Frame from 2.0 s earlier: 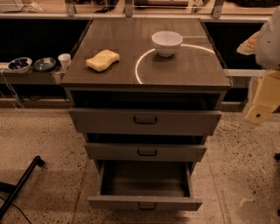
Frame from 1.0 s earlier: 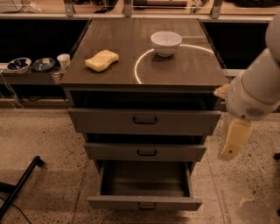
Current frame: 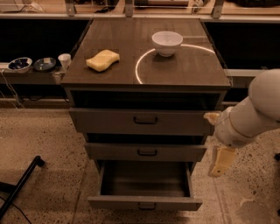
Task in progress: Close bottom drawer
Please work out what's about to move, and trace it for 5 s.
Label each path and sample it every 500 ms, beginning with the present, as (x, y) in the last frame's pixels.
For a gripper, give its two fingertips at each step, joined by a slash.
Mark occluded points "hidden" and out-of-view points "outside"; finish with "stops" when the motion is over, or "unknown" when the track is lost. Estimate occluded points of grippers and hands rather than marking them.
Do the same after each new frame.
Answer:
robot gripper: (204, 115)/(213, 175) (198, 130)/(208, 187) (191, 144)/(202, 199) (184, 155)/(196, 208) (171, 166)/(182, 214) (166, 172)/(179, 219) (162, 180)/(174, 221) (160, 190)/(169, 219) (161, 199)/(165, 214) (163, 207)/(164, 211) (168, 210)/(169, 214)

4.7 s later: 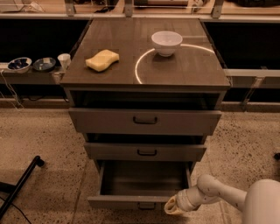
gray drawer with black handle: (145, 184) (145, 184) (145, 184) (145, 184) (145, 180) (145, 177) (145, 177) (145, 175) (145, 172) (145, 171) (145, 168)
robot gripper: (165, 208)/(166, 212) (168, 211)/(170, 215) (170, 212)/(171, 216) (169, 206)/(170, 210) (169, 200)/(170, 204) (169, 195)/(170, 199) (168, 192)/(169, 196) (158, 193)/(159, 197) (151, 192)/(152, 196) (153, 188)/(153, 191) (152, 181)/(152, 185)

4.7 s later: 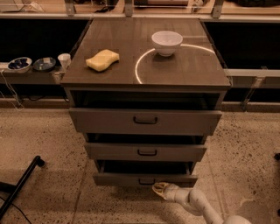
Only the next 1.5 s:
robot gripper: (153, 185)/(153, 189) (152, 179)/(152, 182) (152, 176)/(151, 180) (151, 176)/(150, 179)

